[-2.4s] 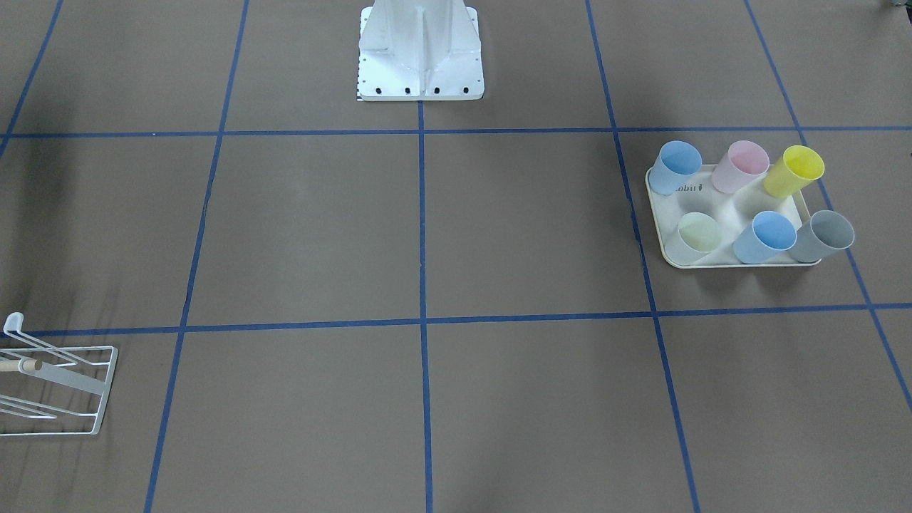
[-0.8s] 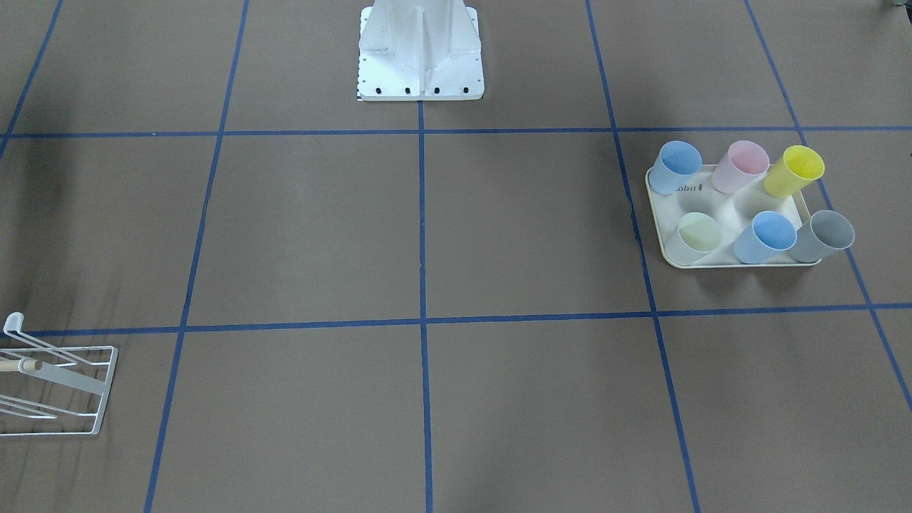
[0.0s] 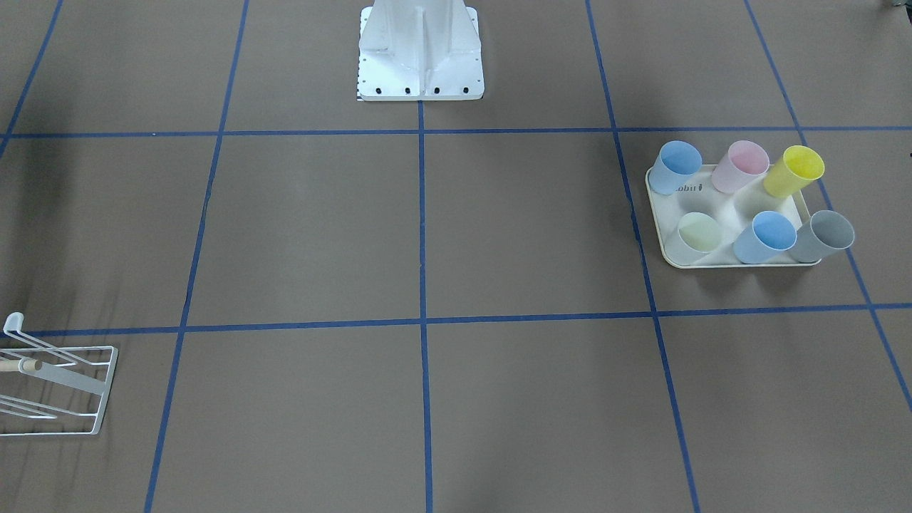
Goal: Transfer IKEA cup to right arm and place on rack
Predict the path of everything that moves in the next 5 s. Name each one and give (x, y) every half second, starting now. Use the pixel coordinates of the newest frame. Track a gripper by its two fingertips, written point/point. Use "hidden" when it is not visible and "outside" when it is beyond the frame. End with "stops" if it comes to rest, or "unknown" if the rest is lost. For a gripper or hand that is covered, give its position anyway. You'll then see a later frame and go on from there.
robot's left gripper: outside outside outside/(902, 165) (884, 177)/(836, 173) (868, 171)/(823, 168) (861, 168)/(817, 166) (850, 166)/(807, 163) (846, 167)/(805, 163) (845, 167)/(803, 163) (843, 167)/(802, 163) (834, 167)/(805, 164)

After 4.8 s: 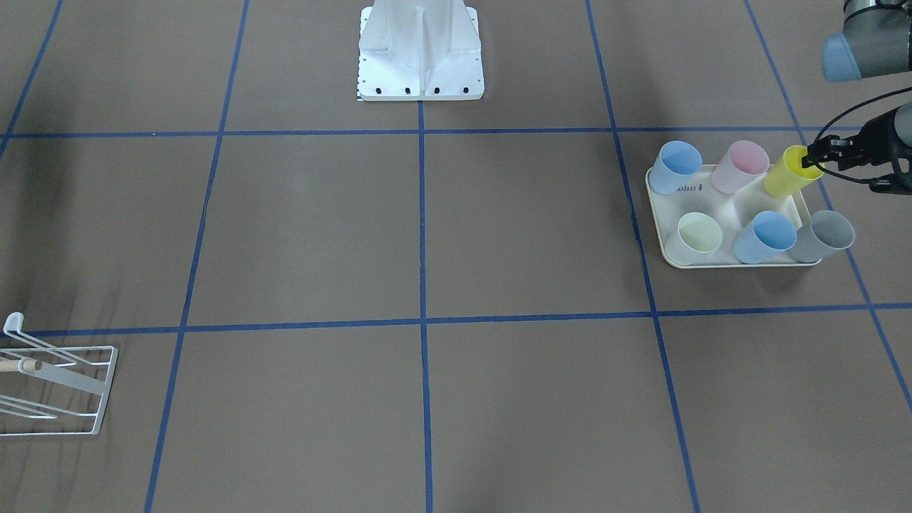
yellow cup: (794, 171) (799, 163) (805, 154) (809, 155) (812, 168) (814, 181) (772, 191) (708, 207) (663, 233) (642, 250) (617, 238)
robot's left gripper: (838, 167)/(804, 164) (819, 166)/(816, 166) (823, 150)/(823, 150) (850, 137)/(849, 137) (867, 147)/(866, 147) (851, 162)/(850, 162) (802, 173)/(801, 173) (729, 181)/(728, 181) (680, 214)/(680, 214) (667, 238)/(666, 238) (658, 233)/(657, 233)
robot's right gripper: outside outside outside outside outside (35, 236)/outside (88, 248)/(31, 280) (157, 252)/(104, 279) (221, 249)/(171, 270) (285, 237)/(242, 255) (320, 217)/(280, 236)

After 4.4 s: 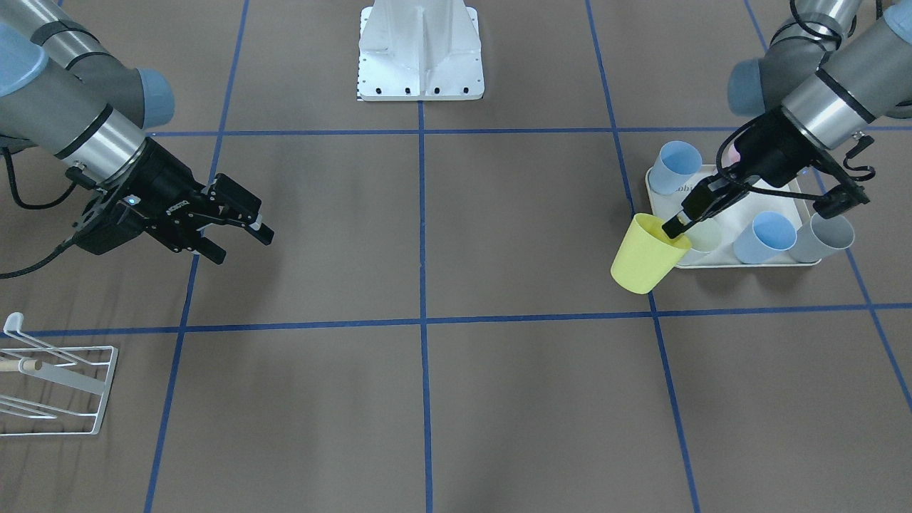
yellow cup: (648, 254) (623, 241) (598, 228) (562, 187) (522, 135) (487, 99) (458, 81) (429, 63) (408, 49) stops
robot's left gripper: (669, 234)/(668, 234) (662, 236)/(661, 236) (618, 217)/(618, 217) (575, 182)/(575, 182) (543, 122)/(544, 122) (506, 87)/(506, 87) (467, 58)/(467, 58) (443, 42)/(443, 42) (431, 35)/(431, 35) stops
robot's right gripper: (271, 241)/(226, 259) (314, 222)/(274, 240) (330, 202)/(294, 224) (342, 168)/(315, 201) (349, 132)/(338, 172) (359, 91)/(360, 140) (374, 45)/(386, 99) (384, 36)/(396, 91) (387, 34)/(400, 89) (389, 36)/(401, 91) (395, 41)/(405, 86)

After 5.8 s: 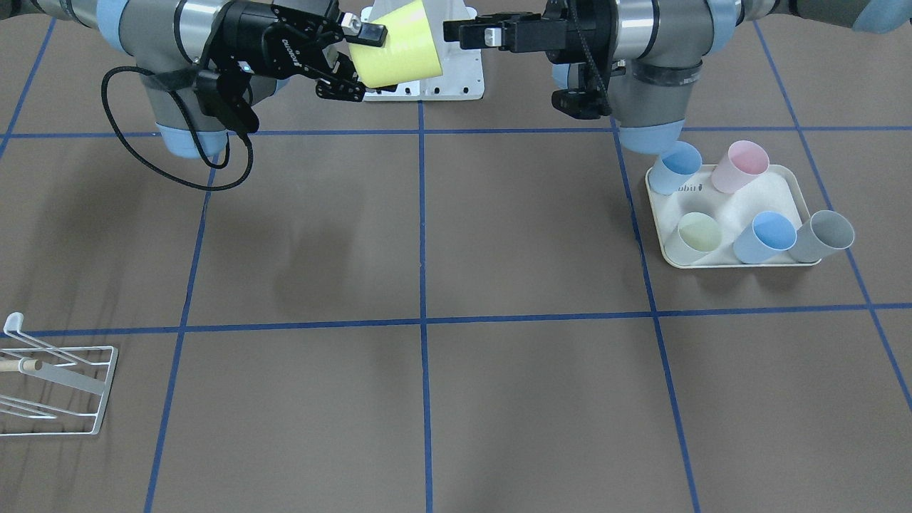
yellow cup: (396, 46) (317, 151) (218, 252) hidden hidden hidden (7, 286) (7, 293) (6, 305) (7, 315) (12, 321)
robot's left gripper: (445, 34)/(461, 36) (476, 79)/(497, 65) (498, 161)/(491, 141) (571, 211)/(550, 195) (663, 249)/(635, 239) (722, 261)/(690, 254) stops
robot's right gripper: (384, 45)/(396, 86) (316, 138)/(322, 172) (220, 249)/(205, 271) (53, 304)/(14, 321) outside outside outside (9, 290)/outside (2, 301)/outside (10, 308)/outside (19, 313)/outside

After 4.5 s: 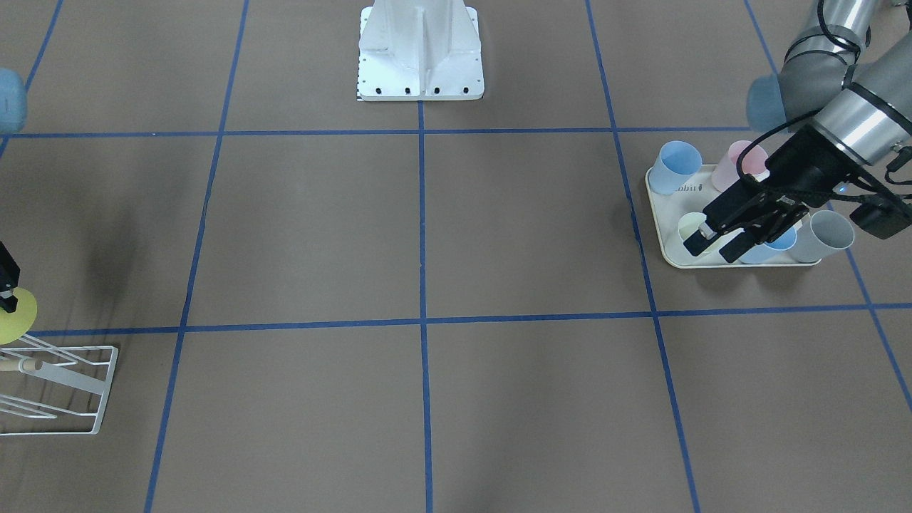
yellow cup: (7, 315) (12, 321) (17, 328) (23, 333) (30, 333) (38, 333) stops
robot's left gripper: (724, 258)/(691, 250) (723, 256)/(690, 247) (723, 253)/(690, 245) (722, 253)/(689, 244) (749, 258)/(713, 250) (862, 252)/(814, 243) (871, 205)/(825, 201) (817, 174)/(775, 172) (790, 165)/(749, 162) (777, 164)/(751, 162) (762, 148)/(761, 148)
robot's right gripper: (11, 308)/outside (19, 313)/outside (24, 318)/outside (31, 328)/outside (46, 310)/outside (52, 299)/outside (67, 297)/outside (77, 295)/(7, 313) (87, 282)/(18, 301) stops

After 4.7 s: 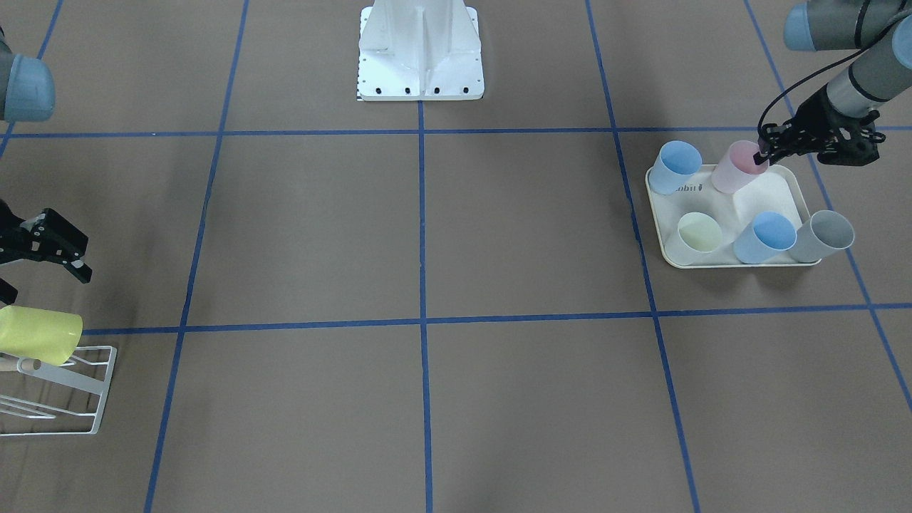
pink cup: (740, 167) (752, 149) (764, 132) (758, 124) (718, 125) (653, 118) (588, 112) (536, 95) (500, 63) (472, 29) (445, 15)
robot's left gripper: (769, 163)/(754, 162) (773, 143)/(772, 142) (791, 122)/(790, 122) (783, 114)/(782, 114) (742, 112)/(742, 111) (652, 118)/(651, 118) (603, 108)/(602, 108) (561, 98)/(561, 98) (522, 59)/(522, 58) (487, 16)/(488, 16) outside
robot's right gripper: (87, 279)/(18, 299) (86, 280)/(17, 299) (88, 279)/(19, 296) (99, 259)/(35, 270) (137, 205)/(96, 221) (160, 152)/(129, 178) (173, 110)/(150, 144) (198, 76)/(181, 117) (241, 28)/(242, 82) outside/(307, 41) outside/(339, 15)

